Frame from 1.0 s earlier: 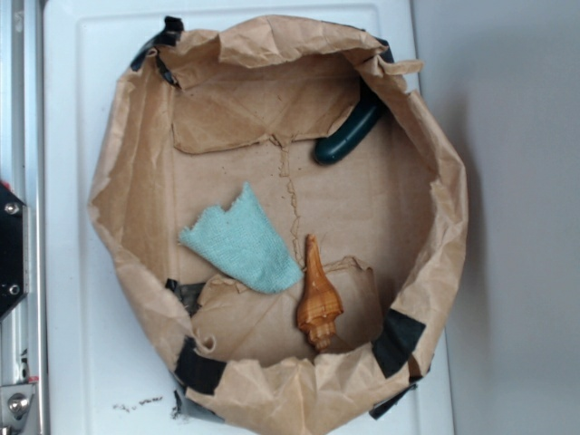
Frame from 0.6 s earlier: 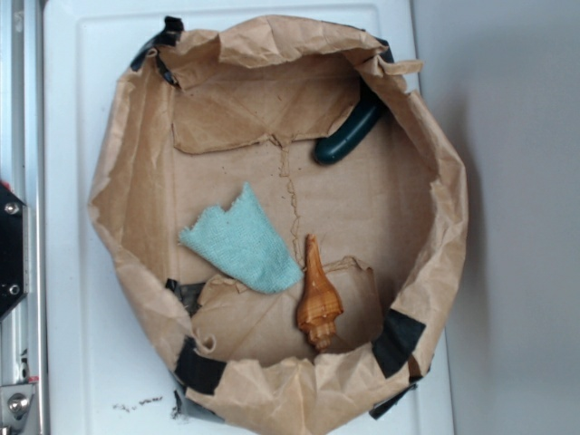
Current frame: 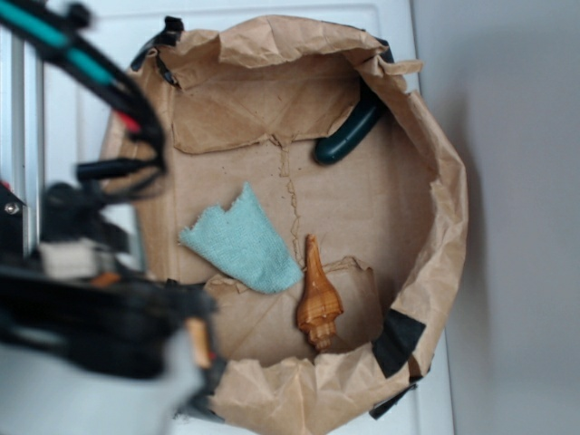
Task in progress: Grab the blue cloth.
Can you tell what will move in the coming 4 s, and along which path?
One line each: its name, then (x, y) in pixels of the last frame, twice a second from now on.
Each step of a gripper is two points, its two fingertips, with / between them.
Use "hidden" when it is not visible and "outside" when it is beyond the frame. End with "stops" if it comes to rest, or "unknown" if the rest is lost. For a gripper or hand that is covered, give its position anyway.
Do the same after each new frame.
light blue cloth: (242, 243) (242, 243) hidden (242, 243) hidden hidden (238, 237) (229, 232) (261, 240)
black robot gripper: (104, 267)/(91, 399) (209, 246)/(196, 378) (236, 231)/(222, 362) (315, 168)/(315, 291) (283, 190)/(282, 293) (263, 213)/(260, 284) (252, 237)/(246, 266) (266, 223)/(265, 248) (310, 220)/(313, 246)

